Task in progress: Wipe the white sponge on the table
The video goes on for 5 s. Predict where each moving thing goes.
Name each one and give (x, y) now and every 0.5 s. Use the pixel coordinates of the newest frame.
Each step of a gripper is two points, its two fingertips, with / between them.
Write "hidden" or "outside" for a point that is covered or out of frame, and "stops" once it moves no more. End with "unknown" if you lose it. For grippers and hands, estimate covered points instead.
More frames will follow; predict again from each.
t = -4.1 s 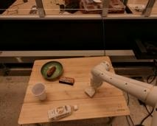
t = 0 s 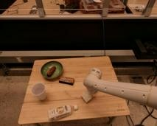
white sponge: (88, 97) (86, 94) (82, 87) (82, 88) (85, 85) (91, 84) (90, 86) (90, 88) (90, 90) (89, 93) (89, 95)
robot's right gripper: (91, 92)/(90, 91) (89, 89)/(88, 88) (85, 84)/(84, 83) (85, 86)/(84, 84) (88, 81)/(87, 80) (97, 81)/(96, 80) (107, 88)/(106, 86) (103, 94)/(102, 92) (90, 97)/(89, 95) (89, 92)/(88, 91) (93, 90)/(92, 89)

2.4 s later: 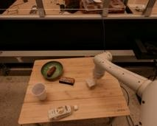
white sponge: (91, 83) (90, 85) (90, 88) (90, 90) (89, 92) (89, 95) (89, 97) (89, 99) (86, 95) (86, 93) (86, 91)
robot's right gripper: (95, 80)/(94, 79) (106, 86)/(105, 85) (105, 93)/(104, 91) (92, 97)/(91, 95) (88, 93)/(87, 92) (93, 90)/(92, 89) (93, 92)/(92, 91) (94, 95)/(93, 93) (90, 90)/(89, 89) (86, 88)/(85, 86) (84, 83)/(84, 81)

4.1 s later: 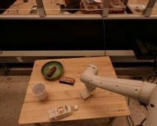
white sponge: (86, 94) (86, 92) (86, 91) (86, 90) (87, 88) (87, 87) (87, 86) (89, 88) (83, 94) (85, 96) (86, 95)
robot's right gripper: (90, 90)/(89, 89) (85, 85)/(84, 84) (85, 82)/(84, 81) (96, 81)/(96, 80) (104, 82)/(103, 81) (97, 81)/(96, 79) (91, 83)/(91, 82) (93, 86)/(92, 85) (88, 91)/(87, 90) (90, 93)/(89, 91) (99, 96)/(99, 94)

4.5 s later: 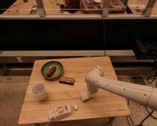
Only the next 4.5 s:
white sponge: (85, 96) (86, 95) (86, 95) (86, 95) (87, 95) (87, 94) (88, 94) (88, 94) stops
robot's right gripper: (90, 93)/(89, 91) (99, 96)/(99, 94) (104, 89)/(104, 87) (102, 84)/(102, 83) (94, 85)/(93, 83) (89, 88)/(89, 87) (90, 94)/(90, 92) (96, 92)/(96, 90) (90, 91)/(90, 89) (92, 93)/(92, 91)

